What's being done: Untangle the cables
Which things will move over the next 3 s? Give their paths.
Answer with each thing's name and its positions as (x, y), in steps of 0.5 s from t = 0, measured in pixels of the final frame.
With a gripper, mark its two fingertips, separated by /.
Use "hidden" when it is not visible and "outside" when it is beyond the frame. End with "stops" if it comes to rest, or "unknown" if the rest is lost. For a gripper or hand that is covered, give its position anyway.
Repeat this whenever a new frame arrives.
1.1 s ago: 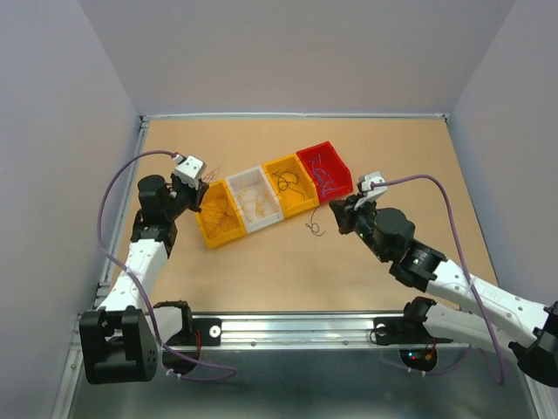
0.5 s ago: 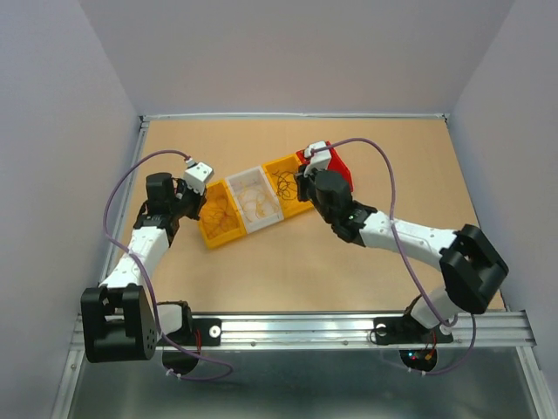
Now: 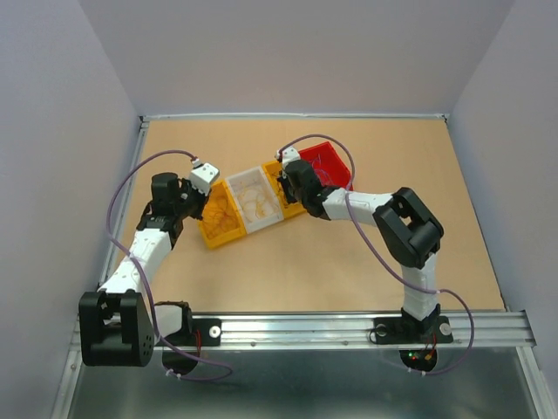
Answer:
robot's left gripper: (207, 198)/(207, 198) (210, 202)/(210, 202) (212, 212)/(212, 212) (197, 186)/(217, 199) (181, 187)/(212, 201) stops
robot's right gripper: (288, 188)/(288, 188) (284, 192)/(297, 186) (304, 177)/(332, 172) (324, 179)/(355, 174) (366, 190)/(396, 186) (372, 196)/(401, 190) (371, 197)/(401, 190)

